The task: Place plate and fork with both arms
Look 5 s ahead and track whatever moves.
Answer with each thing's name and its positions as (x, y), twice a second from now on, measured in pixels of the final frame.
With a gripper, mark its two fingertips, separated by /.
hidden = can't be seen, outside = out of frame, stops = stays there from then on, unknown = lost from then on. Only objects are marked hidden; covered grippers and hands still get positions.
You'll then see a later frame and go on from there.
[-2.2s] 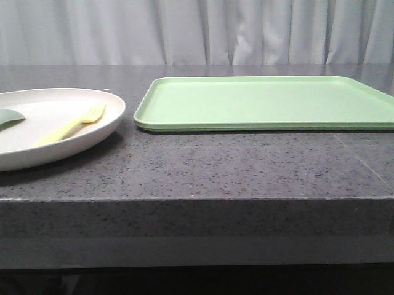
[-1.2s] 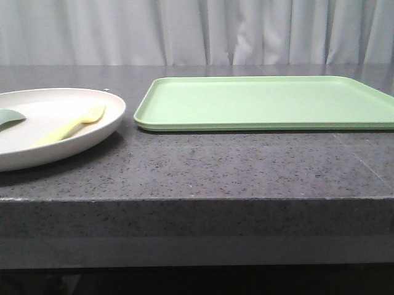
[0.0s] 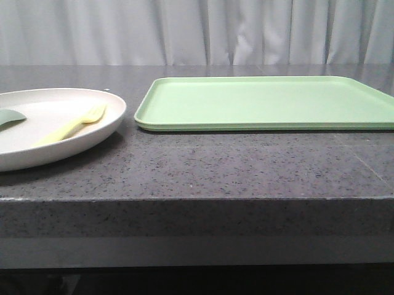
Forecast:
cream round plate: (54, 128) (54, 128) (54, 128) (54, 128) (54, 128) (54, 128) (54, 128) (59, 104) (87, 61) (189, 65) (261, 80)
yellow plastic fork: (70, 125) (70, 125) (70, 125) (70, 125) (70, 125) (70, 125) (70, 125) (78, 105) (118, 66) (228, 68) (293, 83)
grey-green spoon: (10, 117) (10, 117) (10, 117) (10, 117) (10, 117) (10, 117) (10, 117) (13, 95) (46, 55) (155, 65) (225, 81)
robot's left gripper: outside outside outside outside outside outside outside outside outside (114, 62)/(116, 61) (200, 76)/(202, 75)

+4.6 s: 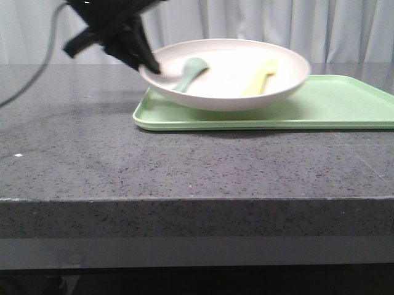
cream round plate: (225, 74) (273, 82) (270, 91) stops
yellow plastic fork: (260, 78) (303, 84) (300, 92) (300, 93) (300, 93) (300, 93) (300, 93) (300, 93) (300, 93) (296, 92) (290, 88)
grey-green spoon: (190, 74) (237, 83) (234, 89) stops
robot's left gripper: (150, 69)/(152, 68) (200, 80)/(201, 79) (191, 77)/(206, 68) (181, 1)/(182, 0) (100, 12)/(100, 12) outside outside outside stops
robot's right gripper: outside outside outside outside outside outside outside (332, 1)/(385, 9) (283, 62)/(326, 71) (271, 85)/(312, 93) (287, 91)/(297, 93)

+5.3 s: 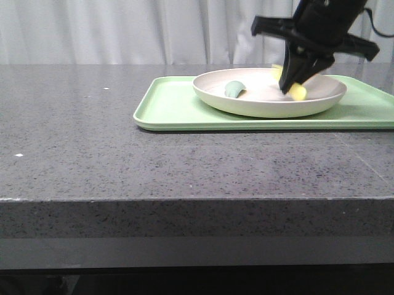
yellow plastic fork: (289, 83) (340, 92) (372, 99) stops
robot's right gripper: (289, 83)/(295, 85) (363, 50)/(370, 51) (365, 97)/(377, 97) (383, 17)/outside outside outside outside outside outside outside outside

